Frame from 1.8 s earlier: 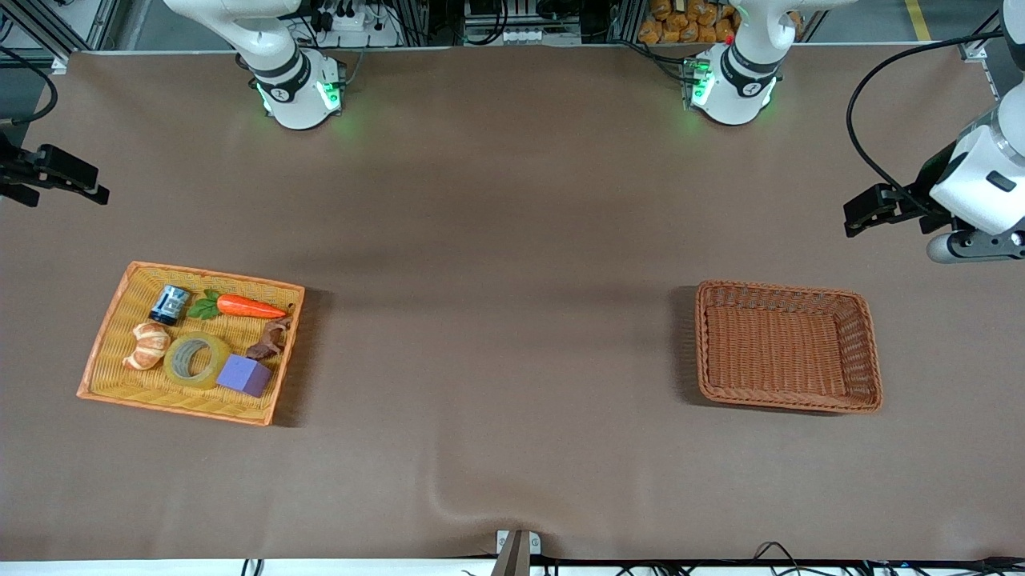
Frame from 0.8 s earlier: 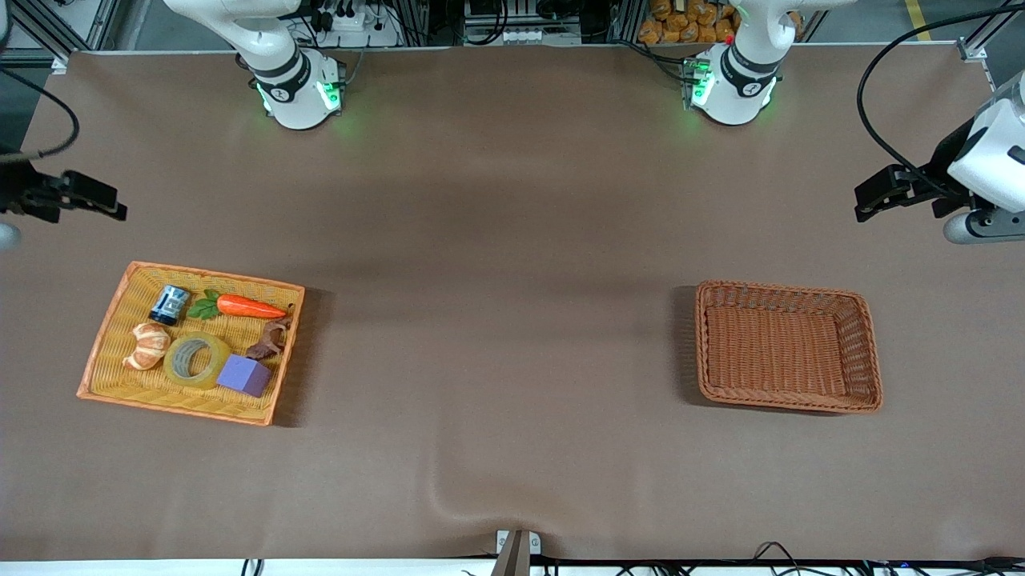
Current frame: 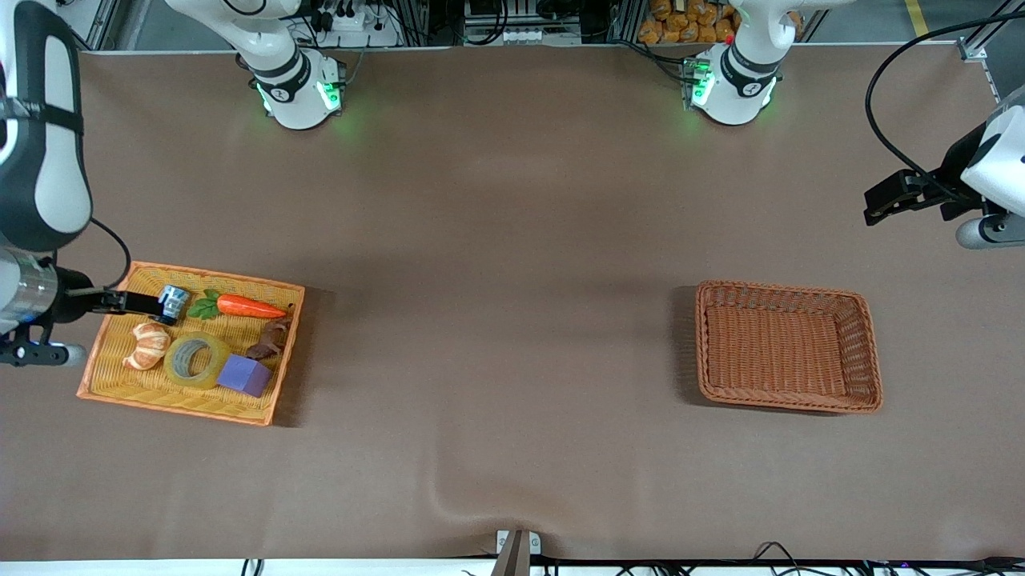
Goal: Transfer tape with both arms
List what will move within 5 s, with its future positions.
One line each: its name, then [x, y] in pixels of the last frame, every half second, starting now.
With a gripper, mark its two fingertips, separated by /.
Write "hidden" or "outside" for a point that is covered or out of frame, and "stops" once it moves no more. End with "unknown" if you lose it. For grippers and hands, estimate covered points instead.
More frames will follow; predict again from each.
yellow tape roll: [197, 360] [197, 360] [196, 360] [194, 360] [197, 359] [193, 362] [221, 362] [329, 341] [437, 319] [500, 309] [507, 313]
robot's right gripper: [107, 309]/[158, 311] [124, 343]/[170, 348] [144, 351]/[186, 356] [156, 348]/[197, 353] [172, 349]/[195, 352] [175, 355]/[185, 355] [119, 372]/[131, 371] [225, 366]/[236, 365] [402, 319]/[412, 320] [473, 296]/[482, 300] [480, 299]/[500, 306]

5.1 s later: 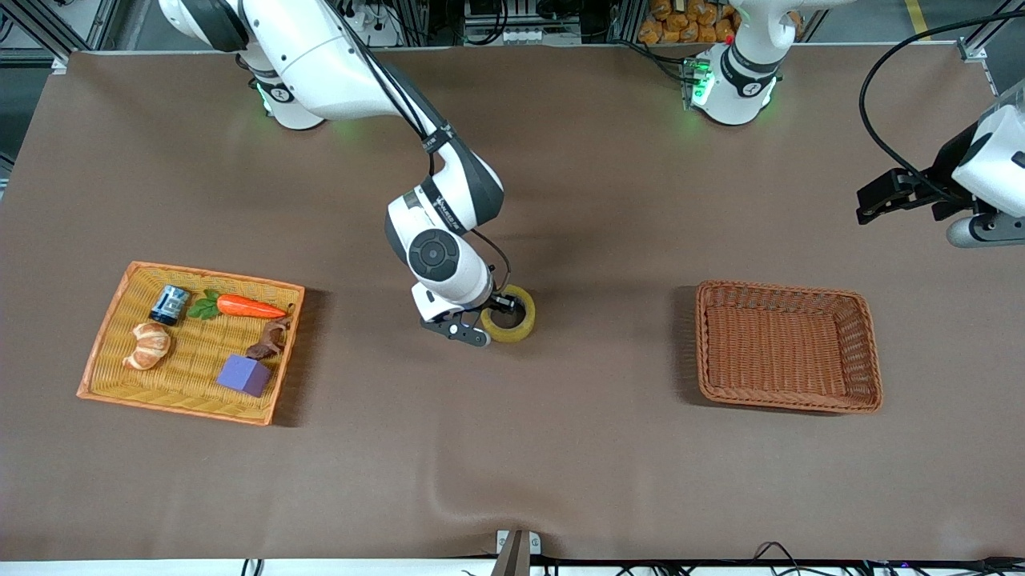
yellow tape roll: [508, 314] [508, 314] [508, 314] [508, 314] [508, 314] [508, 314] [508, 314] [508, 314] [508, 314] [510, 317] [579, 327]
robot's left gripper: [863, 219]/[932, 214] [862, 219]/[931, 215] [861, 220]/[930, 215] [861, 220]/[930, 215] [860, 221]/[929, 216] [790, 243]/[855, 244] [603, 284]/[657, 284] [507, 286]/[552, 283] [508, 301]/[547, 297] [520, 307]/[531, 306] [584, 327]/[595, 326]
robot's right gripper: [478, 300]/[502, 308] [405, 312]/[448, 328] [291, 329]/[335, 342] [195, 322]/[239, 326] [117, 302]/[173, 299] [49, 254]/[114, 249] [21, 223]/[89, 219] [28, 222]/[94, 221] [38, 218]/[101, 219] stops

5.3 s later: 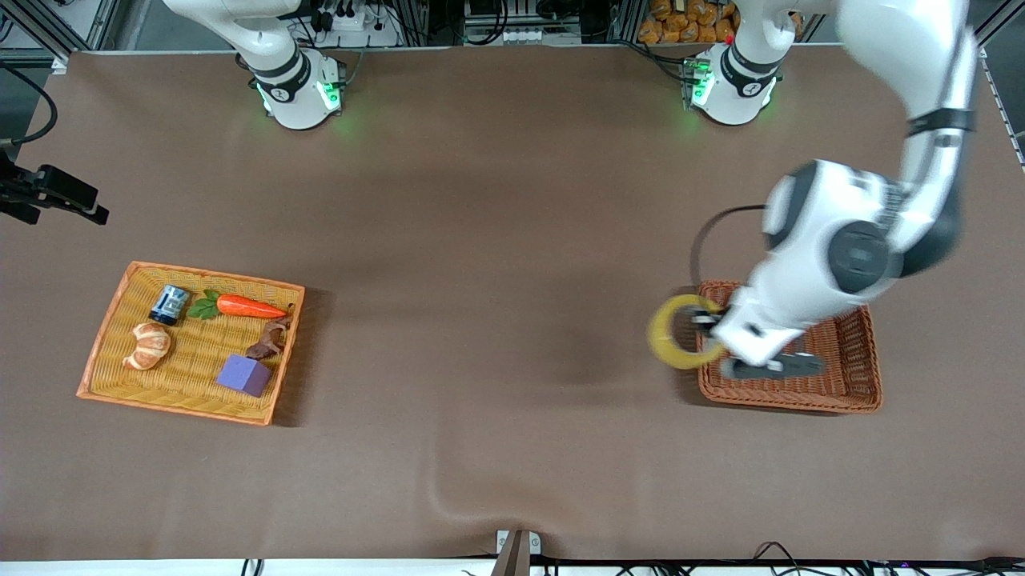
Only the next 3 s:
yellow tape roll: [685, 331] [725, 341] [765, 350] stops
robot's left gripper: [706, 332]/[718, 332] [795, 353]/[806, 356] [787, 360]/[819, 367] [838, 333]/[901, 344] [870, 259]/[942, 270] [865, 226]/[936, 230] [879, 226]/[951, 228]

